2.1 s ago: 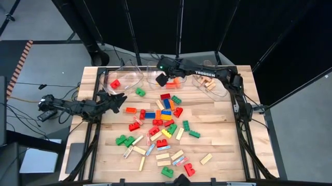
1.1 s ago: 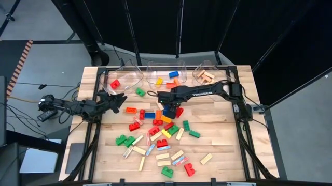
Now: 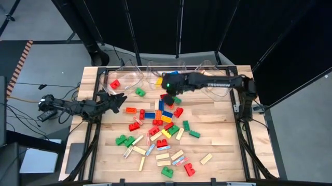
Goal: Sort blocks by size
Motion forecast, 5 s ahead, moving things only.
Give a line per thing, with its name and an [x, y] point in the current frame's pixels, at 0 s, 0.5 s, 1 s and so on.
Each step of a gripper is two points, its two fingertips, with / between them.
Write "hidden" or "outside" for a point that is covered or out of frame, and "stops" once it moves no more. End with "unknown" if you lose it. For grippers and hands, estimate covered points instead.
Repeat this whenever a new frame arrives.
dark green small brick: [176, 100] hidden [176, 99] [176, 98] [174, 94] [169, 85] [164, 76] [159, 76] stops
robot's right gripper: [168, 92]/[169, 91] [181, 102]/[183, 98] [174, 104]/[178, 99] [177, 104]/[181, 99] [175, 105]/[178, 102] [171, 80]/[175, 77] [166, 78]/[172, 73] [161, 97]/[163, 90] [163, 97]/[167, 90] [165, 100]/[168, 94] [165, 100]/[166, 100]

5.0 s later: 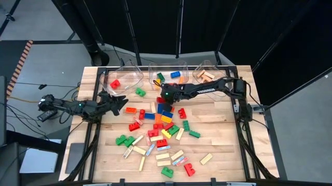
large red block: [182, 114] [182, 114] [182, 114] [182, 114] [181, 114] [179, 114] [162, 94] [140, 69] [131, 77] [131, 80] [135, 79]
dark green small brick: [186, 126] [186, 126] [186, 126] [186, 126] [188, 129] [189, 133] stops
robot's right gripper: [165, 100]/[166, 100] [165, 105]/[166, 104] [157, 104]/[158, 97] [184, 117]/[187, 111] [180, 122]/[184, 118] [175, 117]/[178, 113] [154, 87]/[158, 83] [135, 73]/[139, 69] [125, 74]/[128, 69] [128, 77]/[133, 67] [136, 93]/[140, 84]

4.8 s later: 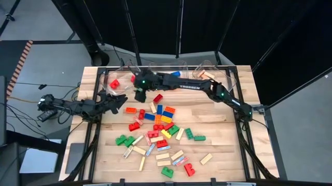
large green block: [140, 92] [140, 92] [140, 92] hidden [141, 92] [140, 91] [138, 97] [136, 103] hidden [135, 107] [136, 107]
robot's right gripper: [135, 92]/[138, 82] [136, 94]/[141, 86] [137, 94]/[142, 87] [132, 98]/[135, 89] [137, 96]/[141, 89] [138, 96]/[142, 90] [138, 98]/[143, 92] [136, 108]/[139, 102] [131, 109]/[133, 103] [133, 107]/[136, 98] [135, 111]/[138, 103]

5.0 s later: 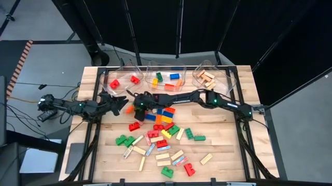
large green block: [136, 107] [136, 106] [133, 81] [131, 74] [128, 85] [123, 87] stops
orange small brick: [130, 109] [122, 109] stops
robot's right gripper: [135, 111]/[138, 103] [137, 110]/[139, 105] [133, 85]/[136, 80] [130, 78]/[133, 73] [129, 73]/[135, 66] [151, 97]/[150, 89] [156, 107]/[150, 101] [158, 99]/[153, 93] [159, 100]/[154, 95] [161, 100]/[158, 97] [157, 91]/[155, 87]

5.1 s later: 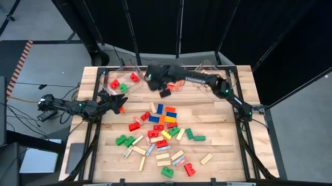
robot's right gripper: [158, 85]/[157, 81] [167, 76]/[168, 66] [165, 93]/[164, 87] [173, 99]/[173, 99] [174, 86]/[174, 86] [172, 91]/[172, 91] [204, 121]/[205, 120] [199, 139]/[200, 130] [200, 143]/[201, 133] [202, 133]/[202, 130] [164, 99]/[166, 96]

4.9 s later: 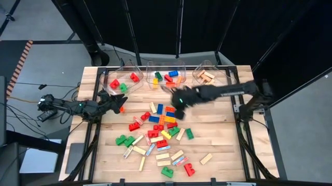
dark green small brick: hidden [158, 74] [159, 76] [161, 79] stops
dark green small brick: [189, 133] [189, 133] [189, 133] [189, 133] hidden hidden hidden [172, 75] [169, 76] [157, 72] [157, 72]
robot's right gripper: [173, 106]/[174, 103] [156, 77]/[158, 74] [162, 73]/[166, 67] [175, 111]/[176, 104] [187, 136]/[191, 130] [187, 136]/[192, 132] [185, 127]/[188, 124] [172, 76]/[175, 74] [170, 70]/[177, 67] [165, 99]/[167, 93] [162, 108]/[164, 102]

